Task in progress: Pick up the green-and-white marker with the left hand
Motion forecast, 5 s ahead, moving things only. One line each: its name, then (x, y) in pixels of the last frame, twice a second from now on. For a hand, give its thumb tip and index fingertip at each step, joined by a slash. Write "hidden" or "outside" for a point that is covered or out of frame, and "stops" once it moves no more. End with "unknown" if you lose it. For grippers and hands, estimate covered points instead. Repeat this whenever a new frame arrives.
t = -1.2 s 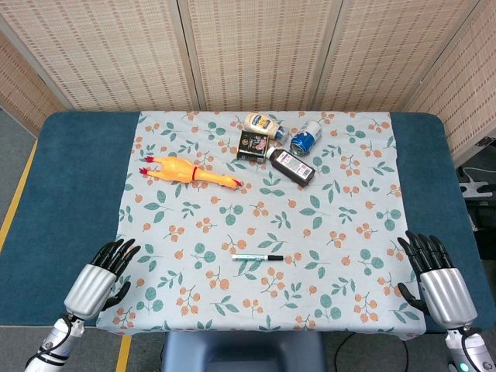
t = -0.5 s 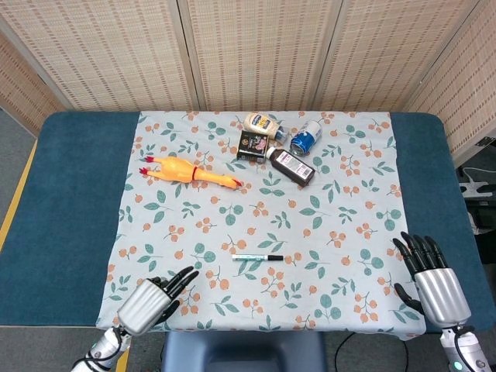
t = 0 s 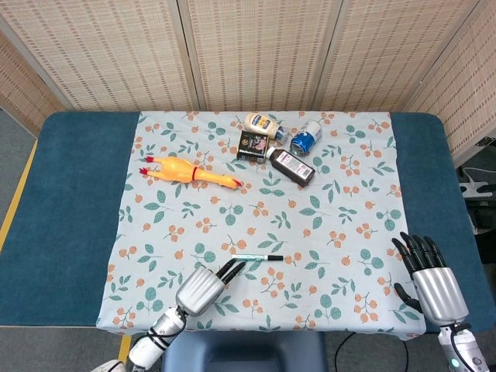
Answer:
green-and-white marker: (255, 257) (255, 257) (255, 257) (254, 259) (253, 261) (254, 261) (262, 267) (264, 270) (266, 274) (267, 275) (264, 271)
black marker cap: (276, 258) (276, 258) (276, 258) (275, 260) (274, 263) (276, 264) (283, 268) (286, 272) (288, 275) (290, 277) (296, 275)
left robot hand: (226, 285)/(245, 263) (241, 273)/(252, 257) (246, 265)/(253, 256) (247, 264)/(253, 257) (246, 265)/(252, 257) (247, 265)/(252, 257) (252, 270)/(257, 261) (254, 274)/(259, 265) (257, 278)/(262, 268) (258, 279)/(263, 270) (255, 275)/(261, 265)
right robot hand: (396, 284)/(393, 239) (394, 285)/(390, 240) (394, 285)/(390, 240) (393, 286)/(390, 240) (393, 286)/(389, 240) (379, 287)/(372, 245) (333, 288)/(322, 260) (303, 282)/(297, 266) (295, 281)/(292, 270) (291, 281)/(289, 273) (297, 279)/(296, 271)

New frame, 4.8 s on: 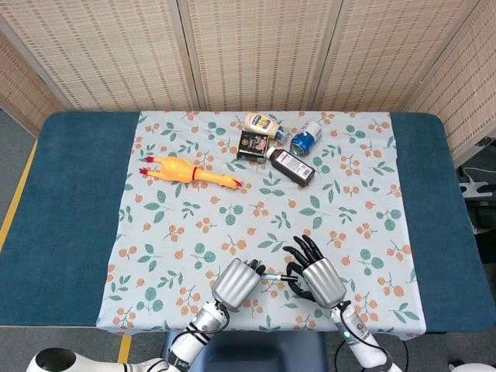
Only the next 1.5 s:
green-and-white marker: (267, 276) (260, 264) (240, 249) (241, 252)
black marker cap: (289, 278) (307, 271) (309, 260) (308, 252)
left robot hand: (258, 279)/(263, 270) (250, 268)/(257, 258) (233, 253)/(238, 243) (236, 254)/(251, 232)
right robot hand: (290, 282)/(288, 274) (308, 275)/(307, 267) (310, 264)/(308, 256) (313, 265)/(305, 231)

